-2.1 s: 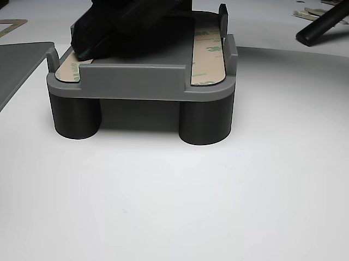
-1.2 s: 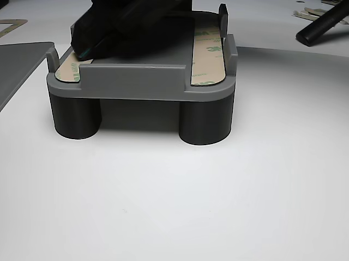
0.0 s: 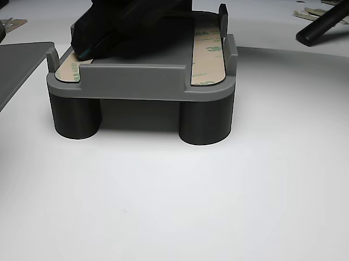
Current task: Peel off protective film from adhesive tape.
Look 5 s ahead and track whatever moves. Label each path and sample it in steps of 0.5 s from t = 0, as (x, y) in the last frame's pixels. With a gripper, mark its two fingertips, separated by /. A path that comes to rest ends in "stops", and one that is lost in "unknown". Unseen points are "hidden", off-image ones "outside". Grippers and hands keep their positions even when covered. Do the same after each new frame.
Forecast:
left gripper: outside outside outside (36, 73)/(31, 77) (48, 74)/(44, 78) (56, 79)/(52, 83) (58, 86)/(53, 89) (61, 86)/(57, 89) (61, 89)/(56, 92) (59, 93)/(54, 96) (58, 95)/(53, 98)

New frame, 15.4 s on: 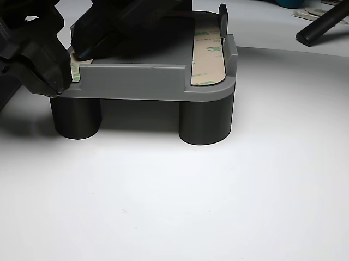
left gripper: (61, 93)/(56, 96) (60, 90)/(55, 93) (61, 89)/(56, 92) (60, 90)/(55, 93) (59, 90)/(54, 93) (58, 90)/(54, 93) (58, 89)/(53, 92) (57, 88)/(52, 91) (60, 83)/(55, 86) (63, 78)/(58, 81) (62, 78)/(57, 81)

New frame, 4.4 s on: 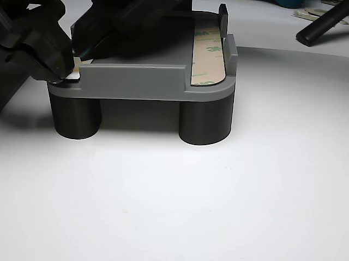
left gripper: (63, 78)/(58, 82) (63, 78)/(58, 81) (62, 77)/(57, 81) (63, 75)/(58, 78) (65, 73)/(60, 76) (67, 72)/(62, 75) (66, 78)/(61, 81) (65, 80)/(60, 84) (63, 81)/(58, 84) (57, 83)/(51, 86) (47, 85)/(41, 87)

